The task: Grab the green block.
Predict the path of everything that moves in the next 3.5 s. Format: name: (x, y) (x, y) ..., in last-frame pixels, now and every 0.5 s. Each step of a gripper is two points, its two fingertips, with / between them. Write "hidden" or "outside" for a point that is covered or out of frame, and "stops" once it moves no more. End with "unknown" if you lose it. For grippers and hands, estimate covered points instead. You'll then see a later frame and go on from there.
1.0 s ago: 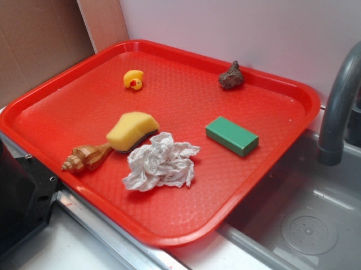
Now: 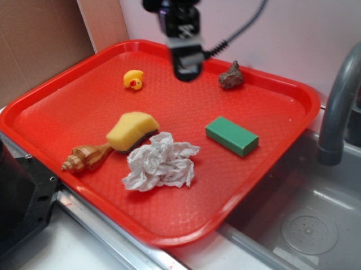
green block: (232, 136) (232, 136) (232, 136) (232, 136) (232, 136) (233, 137) (203, 89) (136, 18)
robot's right gripper: (177, 45)/(189, 76) (233, 90)/(212, 128) (241, 121)/(212, 149) (243, 116)/(217, 144) (244, 121)/(218, 148) (251, 139)/(230, 159) (225, 116)/(209, 133) (141, 19)/(141, 32)

